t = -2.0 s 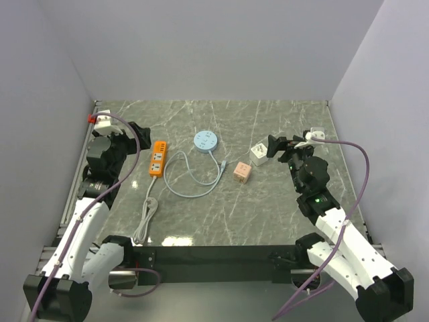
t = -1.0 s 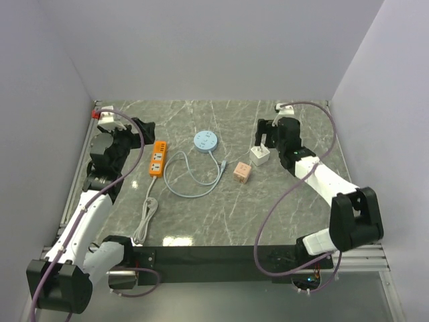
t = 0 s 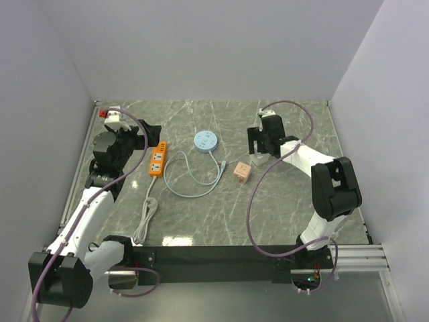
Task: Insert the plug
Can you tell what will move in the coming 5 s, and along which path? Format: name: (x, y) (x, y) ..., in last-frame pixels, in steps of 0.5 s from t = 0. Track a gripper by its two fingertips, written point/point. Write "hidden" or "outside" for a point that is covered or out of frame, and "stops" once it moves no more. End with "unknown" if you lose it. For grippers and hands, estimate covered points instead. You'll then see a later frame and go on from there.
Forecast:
white cube plug adapter: (259, 154) (259, 154) (254, 150) (232, 129) (208, 140) (199, 154) (199, 154) (200, 152) (201, 150) (203, 151) (200, 137)
robot's left gripper: (138, 127)/(160, 126) (140, 129)/(161, 127) (140, 128)/(161, 127) (155, 124)/(173, 131) (185, 137)/(193, 160) (194, 143)/(197, 167) (199, 148)/(199, 168) (201, 148)/(202, 161) (202, 147)/(204, 158) (202, 147)/(205, 156) (196, 136)/(204, 135)
robot's right gripper: (251, 148)/(270, 146) (250, 153)/(268, 149) (251, 154)/(265, 152) (232, 126)/(244, 122) (210, 146)/(211, 136) (204, 160)/(201, 148) (204, 160)/(201, 147) (204, 158)/(202, 146) (205, 155)/(207, 140) (221, 147)/(225, 133) (216, 160)/(231, 143)

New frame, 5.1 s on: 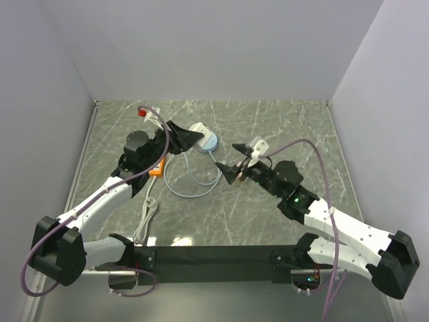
white cube plug adapter: (200, 135) (193, 138) (199, 140) (203, 142) (204, 142) (204, 143) (205, 148) (205, 154) (205, 159) (209, 160) (209, 155)
robot's left gripper: (194, 136)/(202, 134) (187, 142)/(196, 135) (193, 144)/(202, 136) (196, 146)/(205, 138) (197, 147)/(206, 139) (198, 148)/(207, 140) (199, 149)/(208, 141) (199, 158)/(211, 148) (196, 161)/(211, 150) (190, 160)/(207, 150) (172, 149)/(189, 141)
robot's right gripper: (215, 162)/(231, 145) (203, 161)/(221, 147) (199, 157)/(218, 143) (196, 165)/(212, 149) (194, 159)/(210, 144) (200, 153)/(212, 143) (202, 155)/(214, 144) (202, 163)/(216, 152) (201, 165)/(214, 154) (202, 169)/(215, 159) (208, 165)/(220, 158)

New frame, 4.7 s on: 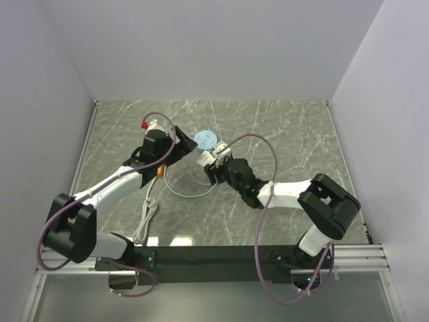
white cube plug adapter: (207, 160) (210, 152) (211, 144) (203, 138) (200, 137) (202, 139) (205, 141) (209, 141) (205, 143) (188, 152) (179, 157)
orange power strip: (158, 158) (158, 158) (158, 158) (158, 158) (159, 158) (162, 159) (177, 159) (183, 160) stops
robot's left gripper: (180, 155)/(196, 144) (171, 149)/(188, 142) (160, 151)/(178, 144) (148, 158)/(167, 148) (147, 167)/(165, 157) (155, 166)/(168, 160) (170, 163)/(182, 160) (173, 167)/(192, 164) (157, 158)/(177, 151) (143, 160)/(163, 151) (145, 160)/(165, 151)
robot's right gripper: (205, 169)/(217, 159) (209, 158)/(221, 151) (210, 149)/(221, 143) (201, 142)/(211, 135) (199, 142)/(208, 135) (201, 143)/(211, 136) (205, 147)/(214, 140) (209, 145)/(219, 138) (207, 148)/(216, 140) (187, 154)/(193, 142) (181, 165)/(186, 155)

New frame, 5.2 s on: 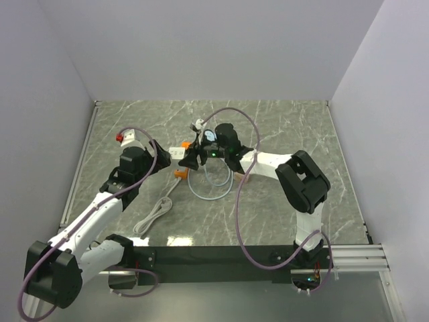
robot's left gripper: (149, 162)/(168, 154) (151, 161)/(170, 153) (151, 161)/(170, 153) (151, 161)/(170, 153) (154, 162)/(173, 154) (157, 171)/(176, 163) (157, 168)/(175, 159) (156, 169)/(174, 161) (161, 169)/(177, 161) (167, 165)/(177, 160) (169, 164)/(178, 159)

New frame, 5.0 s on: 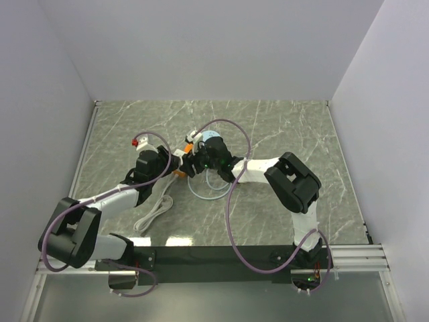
robot's left gripper: (169, 164)/(178, 159) (172, 162)/(180, 157) (173, 158)/(181, 153) (174, 158)/(180, 153) (174, 158)/(179, 153) (174, 157)/(178, 154) (168, 161)/(177, 153) (158, 178)/(174, 169) (153, 178)/(169, 168) stops
robot's right gripper: (180, 169)/(188, 159) (181, 166)/(190, 157) (181, 163)/(191, 154) (180, 162)/(190, 153) (180, 161)/(190, 152) (179, 161)/(190, 153) (179, 161)/(190, 153) (181, 167)/(192, 159) (177, 166)/(192, 154) (169, 153)/(185, 142) (172, 162)/(187, 151)

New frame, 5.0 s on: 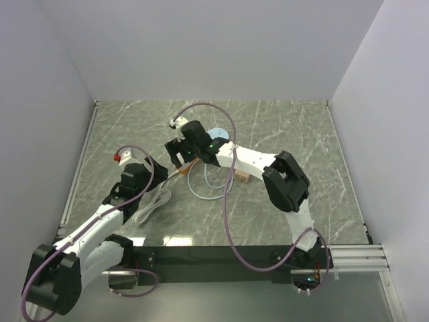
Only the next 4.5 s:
robot's right gripper: (172, 162)/(187, 151) (176, 164)/(187, 156) (172, 160)/(185, 150) (171, 157)/(183, 148) (173, 159)/(184, 150) (171, 158)/(182, 149) (168, 157)/(178, 148) (168, 157)/(178, 148) (169, 161)/(180, 152) (172, 173)/(188, 160)

